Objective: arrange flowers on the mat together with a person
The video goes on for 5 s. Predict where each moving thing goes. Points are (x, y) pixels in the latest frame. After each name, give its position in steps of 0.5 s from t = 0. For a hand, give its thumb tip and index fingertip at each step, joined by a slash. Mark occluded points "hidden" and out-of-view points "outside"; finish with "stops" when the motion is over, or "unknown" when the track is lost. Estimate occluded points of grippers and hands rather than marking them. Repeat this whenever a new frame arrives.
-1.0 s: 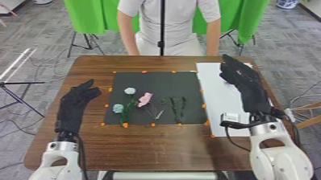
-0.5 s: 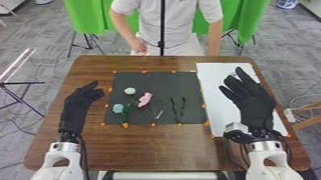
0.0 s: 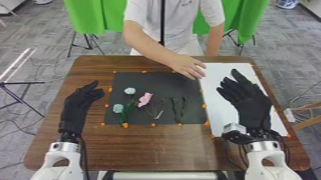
yellow flower: hidden (249, 82) hidden hidden hidden (249, 82) hidden hidden hidden hidden (180, 82)
right robot hand: (224, 81)/(233, 70) (222, 82)/(231, 71) (225, 82)/(235, 70) (228, 82)/(239, 69) (225, 87)/(237, 66) (238, 67)/(240, 54) (242, 72)/(244, 62) (246, 78)/(248, 70) (249, 83)/(252, 78) (218, 83)/(219, 78) (187, 84)/(185, 78)
human hand on the left: (197, 66)/(205, 67) (195, 73)/(203, 76) (158, 82)/(168, 88) (127, 54)/(139, 60) outside outside outside outside outside outside outside

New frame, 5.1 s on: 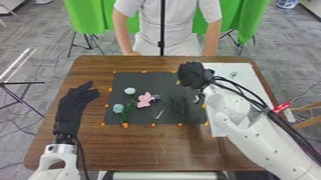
yellow flower: (180, 82) (176, 89) (176, 91) (174, 101) stops
right robot hand: (181, 84)/(179, 78) (177, 90)/(176, 84) (176, 93)/(176, 87) (178, 95)/(175, 87) (200, 90)/(203, 81) (222, 85)/(231, 74) (230, 86)/(242, 75) (230, 84)/(242, 73) (230, 85)/(241, 73) stops
human hand on the left: outside outside outside outside outside outside outside (216, 53)/(220, 56) (223, 71)/(227, 73) (204, 62)/(207, 65) (185, 53)/(187, 58)

